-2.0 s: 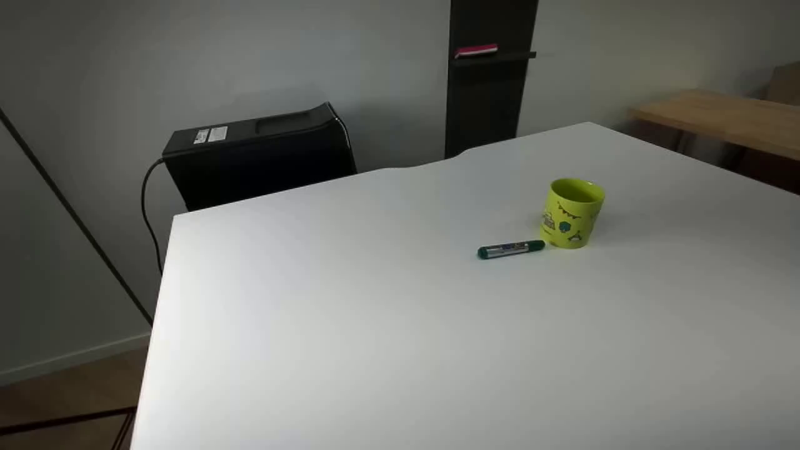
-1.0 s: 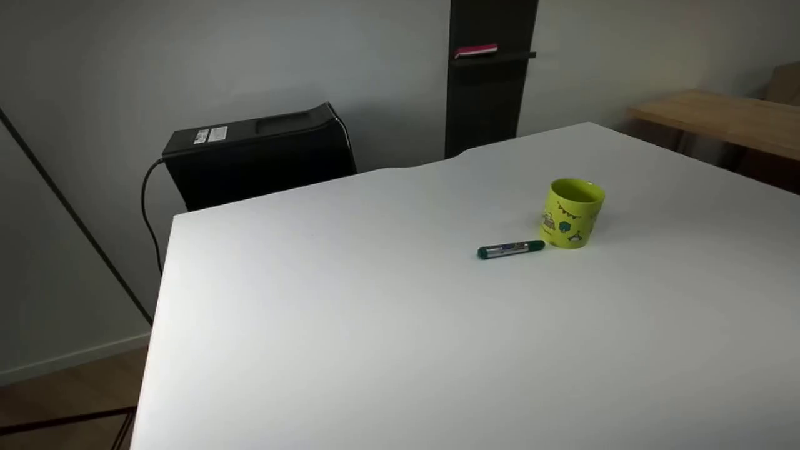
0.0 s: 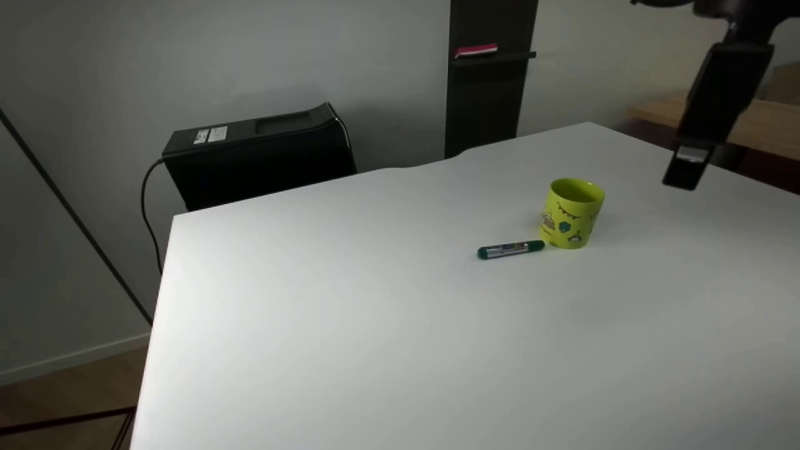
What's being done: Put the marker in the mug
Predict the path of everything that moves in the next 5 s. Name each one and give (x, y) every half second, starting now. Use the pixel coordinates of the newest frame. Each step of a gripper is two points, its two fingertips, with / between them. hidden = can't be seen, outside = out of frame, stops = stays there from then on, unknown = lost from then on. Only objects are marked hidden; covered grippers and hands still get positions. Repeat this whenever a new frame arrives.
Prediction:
green marker: (511, 249) (511, 249) (511, 249) (511, 249) (511, 249) (511, 249) (511, 249) (511, 249) (513, 247) (523, 227) (528, 186)
gripper: (691, 148)/(674, 183) (590, 171)/(578, 197) (543, 172)/(545, 196) (518, 175)/(534, 201) (490, 188)/(503, 216) (490, 211)/(503, 239) (496, 234)/(512, 263) (500, 247)/(516, 274) (507, 251)/(513, 263) (520, 230)/(522, 237) (527, 189)/(526, 196)

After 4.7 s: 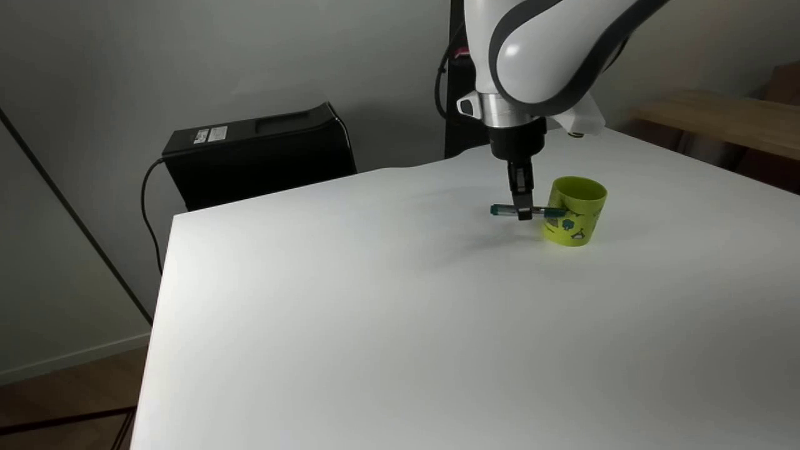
green marker: (528, 211) (528, 164) (551, 139) (577, 115) (588, 129) (586, 143) (585, 149) (585, 156) (584, 170) (579, 169) (571, 172)
gripper: (524, 212)/(524, 219) (524, 166)/(522, 173) (530, 129)/(525, 136) (571, 111)/(563, 119) (592, 111)/(582, 119) (584, 139)/(573, 147) (586, 145)/(575, 152) (586, 150)/(575, 157) (585, 167)/(575, 174) (580, 165)/(569, 171) (570, 167)/(559, 173)

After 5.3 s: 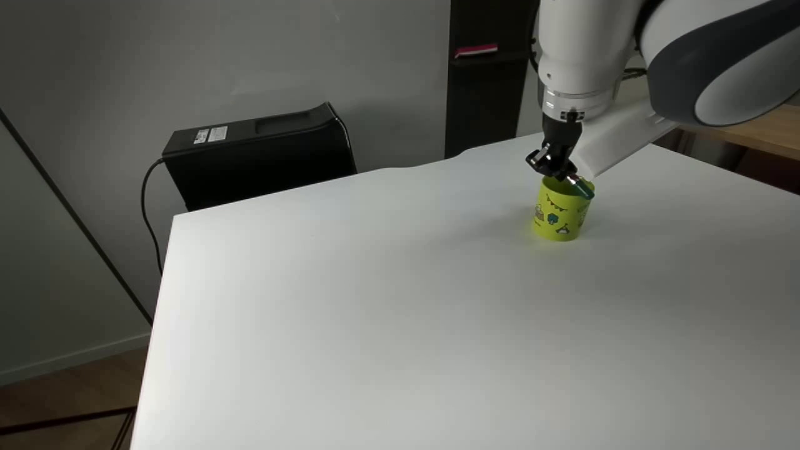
green marker: (566, 174) (556, 155) (554, 143) (554, 160) (554, 176) (556, 186) (557, 189) stops
gripper: (567, 170)/(557, 177) (556, 153)/(547, 159) (553, 140)/(544, 146) (555, 151)/(546, 157) (557, 167)/(547, 173) (566, 171)/(549, 182) (579, 146)/(542, 173) (579, 104)/(533, 136) (628, 85)/(566, 123) (598, 104)/(527, 130) (588, 124)/(515, 142)

